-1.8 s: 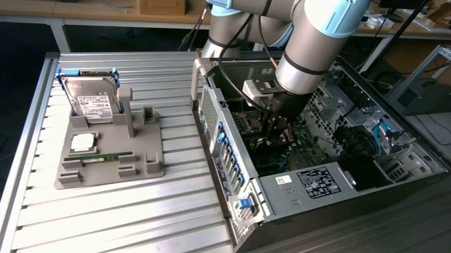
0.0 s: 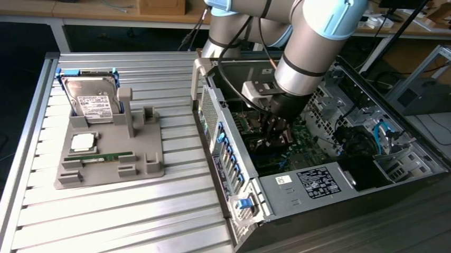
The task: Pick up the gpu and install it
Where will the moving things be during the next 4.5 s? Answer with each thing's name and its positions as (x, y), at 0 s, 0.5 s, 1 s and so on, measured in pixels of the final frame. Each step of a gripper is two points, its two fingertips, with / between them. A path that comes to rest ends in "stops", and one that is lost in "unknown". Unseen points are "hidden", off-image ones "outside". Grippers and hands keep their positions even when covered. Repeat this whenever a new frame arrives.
gripper: (263, 142)/(266, 148) (263, 143)/(266, 149) (263, 143)/(266, 149) (263, 143)/(266, 149) (263, 144)/(266, 149) (263, 144)/(266, 150) (262, 141)/(267, 152) (262, 139)/(268, 152) (265, 132)/(271, 145) (266, 130)/(270, 137)

